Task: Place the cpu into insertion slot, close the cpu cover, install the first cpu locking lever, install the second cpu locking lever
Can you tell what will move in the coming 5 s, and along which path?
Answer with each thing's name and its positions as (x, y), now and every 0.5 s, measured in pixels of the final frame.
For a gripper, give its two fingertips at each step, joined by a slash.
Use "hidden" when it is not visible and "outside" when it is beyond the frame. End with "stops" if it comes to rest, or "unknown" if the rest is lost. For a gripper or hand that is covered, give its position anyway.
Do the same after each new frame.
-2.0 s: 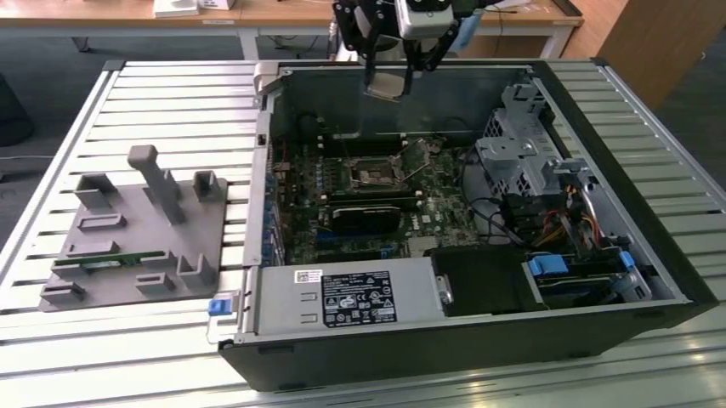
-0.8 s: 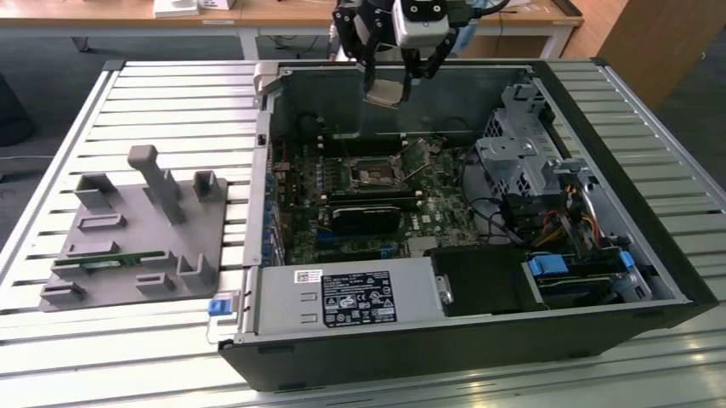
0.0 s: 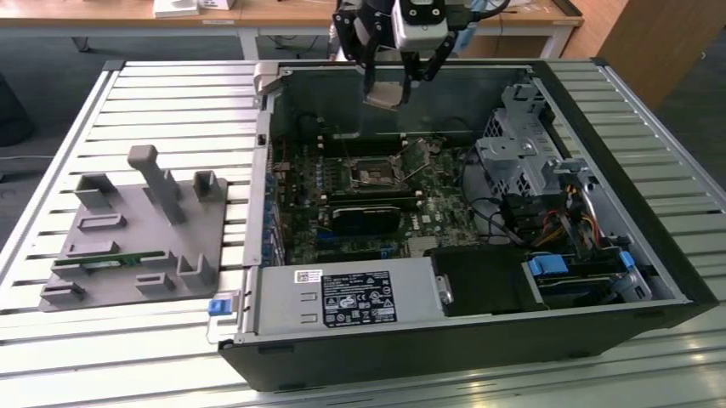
gripper: (402, 106)/(371, 97) (402, 108)/(371, 99) (402, 109)/(371, 100) (402, 111)/(371, 102) (402, 112)/(371, 103) (401, 114)/(371, 105) (401, 115)/(370, 106) (401, 116)/(370, 107) (401, 118)/(371, 107) stops

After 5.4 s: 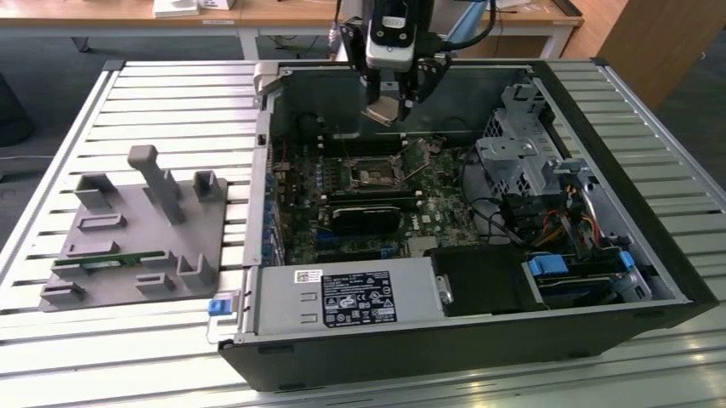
silver CPU chip: (383, 110) (383, 111) (383, 112) (383, 114) (383, 116) (383, 118) (382, 121) (382, 124) stops
gripper: (401, 124)/(374, 110) (400, 126)/(375, 111) (400, 127)/(376, 111) (400, 129)/(377, 112) (399, 131)/(378, 114) (398, 135)/(379, 116) (397, 138)/(380, 119) (397, 141)/(381, 122) stops

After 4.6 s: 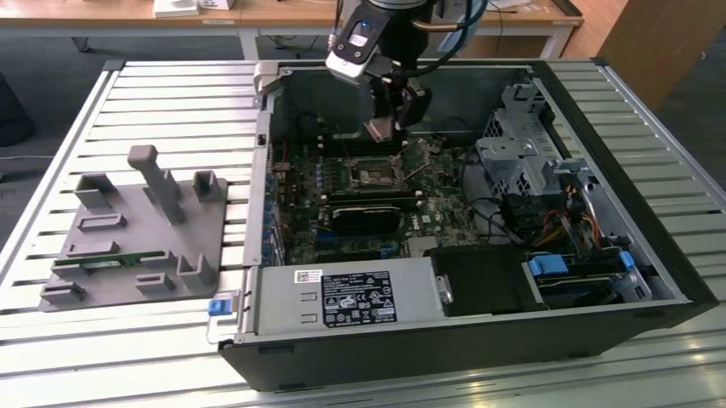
silver CPU chip: (382, 129) (382, 130) (382, 132) (382, 135) (383, 138) (383, 141) (383, 144) (383, 146) stops
gripper: (396, 146)/(382, 126) (395, 147)/(382, 128) (395, 150)/(383, 130) (395, 152)/(384, 132) (396, 155)/(385, 135) (396, 158)/(385, 138) (395, 161)/(386, 141) (394, 164)/(386, 144) stops

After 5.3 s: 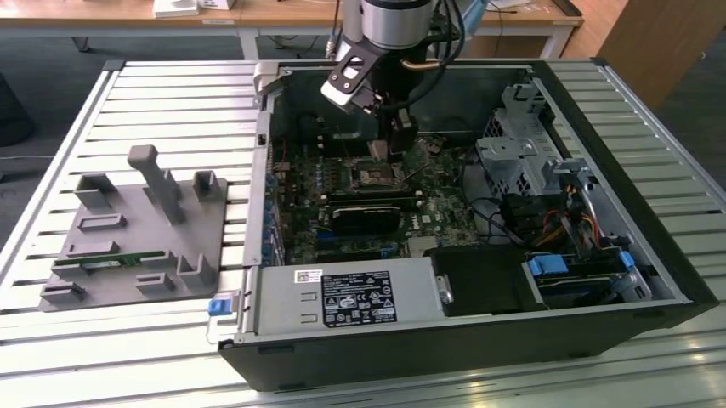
silver CPU chip: (381, 151) (381, 152) (381, 154) (381, 156) (381, 157) (381, 159) (381, 160) (380, 162) stops
gripper: (392, 168)/(384, 148) (392, 170)/(384, 150) (391, 171)/(384, 152) (391, 173)/(383, 153) (390, 175)/(383, 155) (390, 177)/(383, 157) (390, 178)/(383, 158) (389, 179)/(382, 160) (388, 180)/(382, 161) stops

